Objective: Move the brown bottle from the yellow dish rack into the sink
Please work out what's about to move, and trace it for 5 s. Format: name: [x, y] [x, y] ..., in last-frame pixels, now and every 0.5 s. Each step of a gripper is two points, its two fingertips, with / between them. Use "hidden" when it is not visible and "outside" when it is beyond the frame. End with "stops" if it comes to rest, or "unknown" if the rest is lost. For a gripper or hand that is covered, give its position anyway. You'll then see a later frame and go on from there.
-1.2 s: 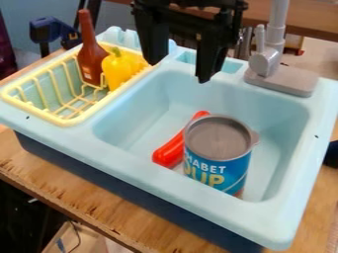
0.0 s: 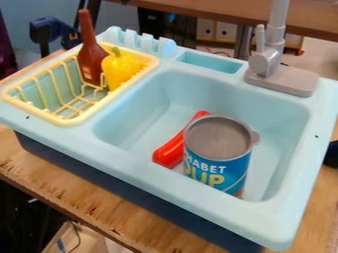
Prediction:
brown bottle: [92, 55] [92, 55] [92, 55] [92, 55] [93, 55] [85, 38] [98, 17] [128, 29] [155, 63] [164, 94] [174, 102]
black robot gripper: outside [84, 1]/[118, 15] [82, 7]/[111, 20] [71, 9]/[101, 21] [77, 27]/[101, 35] [71, 17]/[90, 23] outside outside [142, 39]/[161, 47] [156, 73]/[174, 81] [164, 82]/[181, 88]

